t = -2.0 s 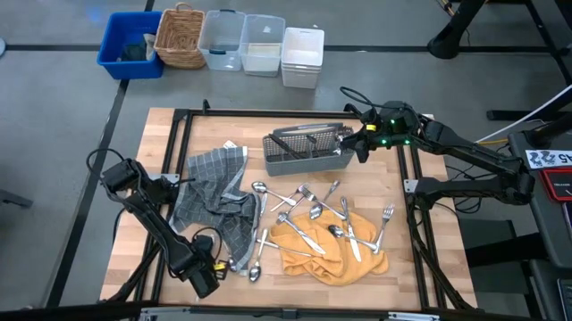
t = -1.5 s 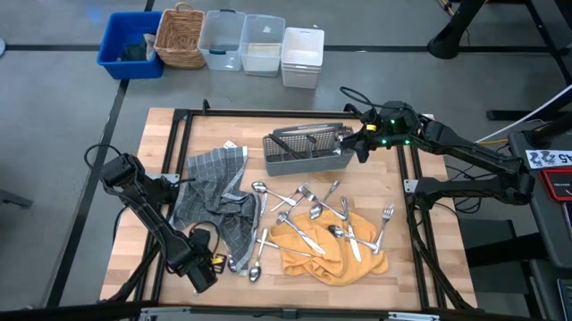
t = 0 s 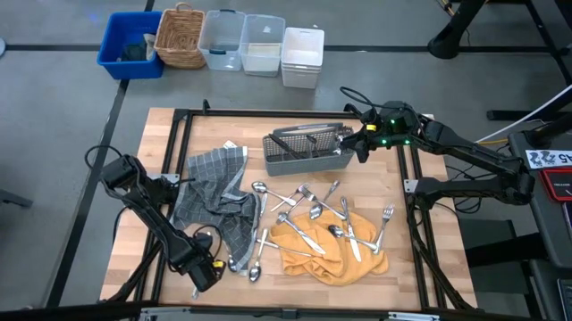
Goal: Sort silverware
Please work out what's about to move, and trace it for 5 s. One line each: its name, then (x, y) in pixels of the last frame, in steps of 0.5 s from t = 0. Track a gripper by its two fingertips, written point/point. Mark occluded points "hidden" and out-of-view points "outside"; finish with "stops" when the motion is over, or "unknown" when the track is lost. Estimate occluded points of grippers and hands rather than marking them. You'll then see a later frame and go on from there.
silver table knife: (203, 267) (202, 266) (202, 266) (203, 264) (206, 258) (213, 244) (238, 206) (266, 162) (280, 132) (293, 141) (292, 147)
robot's left gripper: (199, 267)/(204, 269) (201, 268)/(202, 268) (202, 267)/(203, 267) (203, 265)/(205, 266) (204, 261)/(205, 261) (216, 248)/(217, 248) (238, 211)/(239, 211) (270, 157)/(271, 157) (280, 124)/(282, 124) (296, 141)/(297, 142) (297, 148)/(300, 151)

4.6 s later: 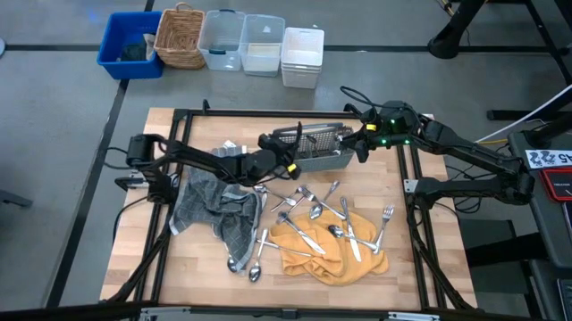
robot's left gripper: (297, 144)/(298, 145) (297, 147)/(301, 151) (297, 148)/(302, 153) (285, 157)/(289, 161) (281, 169)/(285, 174) (280, 169)/(284, 174) (279, 170)/(283, 175) stops
robot's right gripper: (340, 143)/(342, 140) (340, 143)/(342, 140) (340, 151)/(341, 148) (344, 184)/(344, 180) (355, 207)/(358, 203) (349, 237)/(350, 232) (348, 239)/(348, 233) stops

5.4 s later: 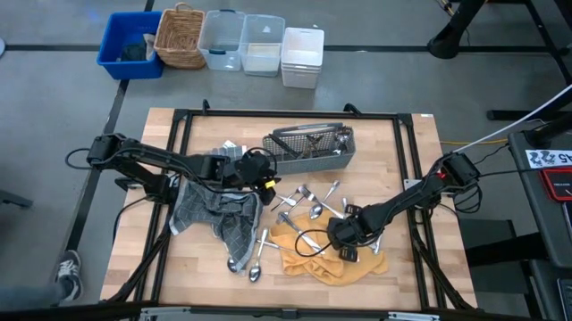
silver spoon: (352, 238) hidden hidden hidden (341, 119) (334, 129) (336, 140) (336, 142) hidden (338, 144) (338, 144)
robot's left gripper: (277, 174)/(281, 179) (277, 174)/(281, 179) (277, 174)/(281, 179) (274, 170)/(278, 174) (273, 163)/(277, 167) (273, 163)/(277, 167) (272, 164)/(276, 168) (265, 179)/(270, 181) (265, 186)/(270, 187) (269, 193)/(274, 191) (270, 199)/(275, 196)
robot's right gripper: (343, 239)/(344, 236) (341, 237)/(341, 236) (338, 212)/(338, 212) (336, 155)/(336, 155) (330, 115)/(330, 115) (325, 124)/(325, 124) (327, 131)/(328, 130) (324, 135)/(328, 131) (329, 134)/(334, 128) (333, 126)/(338, 119) (330, 128)/(335, 121)

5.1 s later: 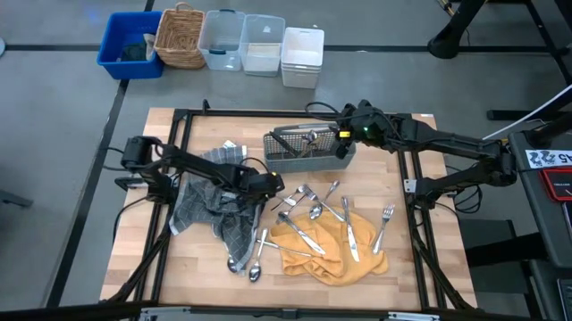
silver spoon: (273, 193) (273, 192) (272, 190) (271, 186) (278, 177) (284, 168) (292, 152) (308, 133) (325, 139) (332, 144) (338, 147)
robot's left gripper: (269, 199)/(275, 196) (270, 194)/(275, 191) (267, 187)/(272, 184) (265, 183)/(265, 183) (271, 191)/(271, 191) (271, 186)/(271, 186) (293, 143)/(293, 143) (304, 122)/(304, 122) (325, 136)/(325, 136) (324, 146)/(325, 149) (325, 151)/(327, 156)
robot's right gripper: (330, 128)/(335, 121) (330, 128)/(335, 121) (330, 128)/(335, 121) (330, 128)/(335, 121) (330, 128)/(335, 121) (331, 129)/(336, 122) (333, 130)/(338, 123) (340, 125)/(345, 118) (340, 125)/(345, 118) (337, 136)/(341, 129) (346, 160)/(348, 153)

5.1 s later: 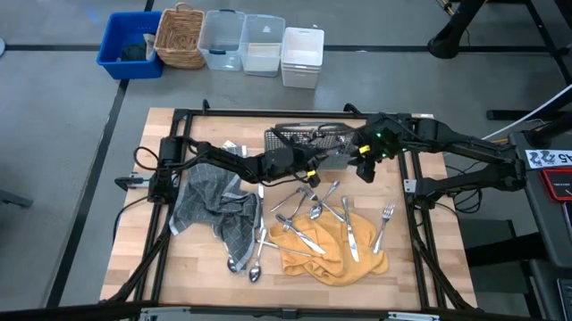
robot's left gripper: (325, 151)/(328, 156) (325, 148)/(328, 152) (310, 154)/(313, 159) (287, 164)/(289, 170) (286, 169)/(288, 175) stops
robot's right gripper: (348, 164)/(350, 157) (352, 178)/(350, 170) (348, 198)/(342, 192) (356, 217)/(348, 215) (352, 229)/(345, 227) (358, 230)/(350, 228) (354, 229)/(352, 229) (354, 230)/(352, 229) (358, 229)/(356, 227) (365, 226)/(363, 224) (356, 216)/(354, 214)

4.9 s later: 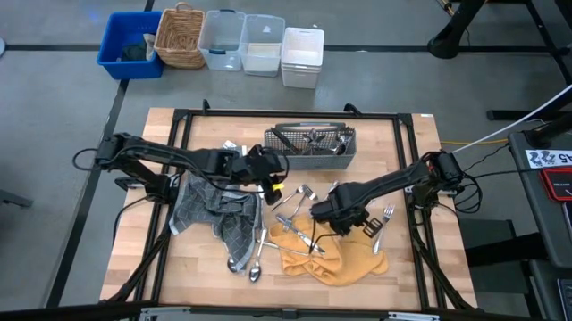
silver table knife: (354, 219) (345, 193) (329, 178) hidden (280, 133) (279, 138) (280, 141) stops
robot's left gripper: (284, 171)/(286, 176) (269, 162)/(272, 167) (253, 160)/(255, 165) (243, 154)/(245, 158) (241, 151)/(244, 156) (241, 150)/(243, 154) (242, 156)/(244, 160) (241, 164)/(245, 166) (262, 181)/(265, 183) (260, 224)/(261, 229) (264, 245)/(261, 250)
robot's right gripper: (358, 219)/(356, 217) (347, 200)/(345, 198) (314, 185)/(312, 182) (278, 153)/(279, 150) (279, 130)/(280, 128) (276, 138)/(278, 136) (282, 144)/(283, 141) (283, 147)/(287, 140) (290, 143)/(293, 136) (296, 140)/(298, 132) (294, 154)/(296, 146)

